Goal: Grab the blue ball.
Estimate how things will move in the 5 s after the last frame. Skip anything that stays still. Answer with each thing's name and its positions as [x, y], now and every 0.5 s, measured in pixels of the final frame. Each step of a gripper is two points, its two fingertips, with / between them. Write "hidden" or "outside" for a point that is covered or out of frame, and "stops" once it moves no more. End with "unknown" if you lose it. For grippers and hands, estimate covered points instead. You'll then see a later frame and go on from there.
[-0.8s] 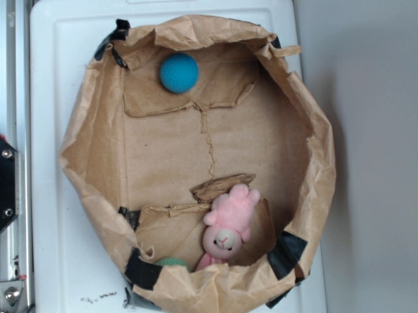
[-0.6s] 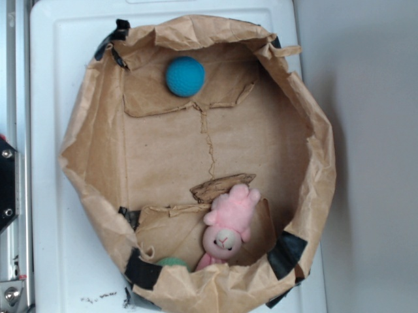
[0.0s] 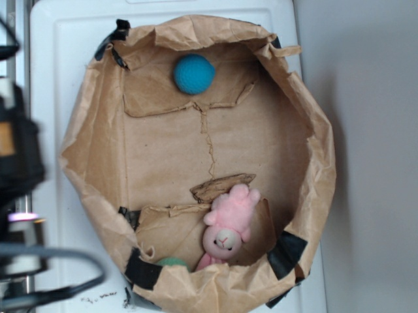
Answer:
black robot gripper: outside outside [265, 158]/[279, 91] [234, 141]/[254, 80] [201, 119]/[226, 65] [193, 107]/[219, 57] [185, 97]/[214, 51] [179, 91]/[210, 49] [176, 87]/[203, 53] [169, 82]/[193, 52] [161, 79]/[185, 46]

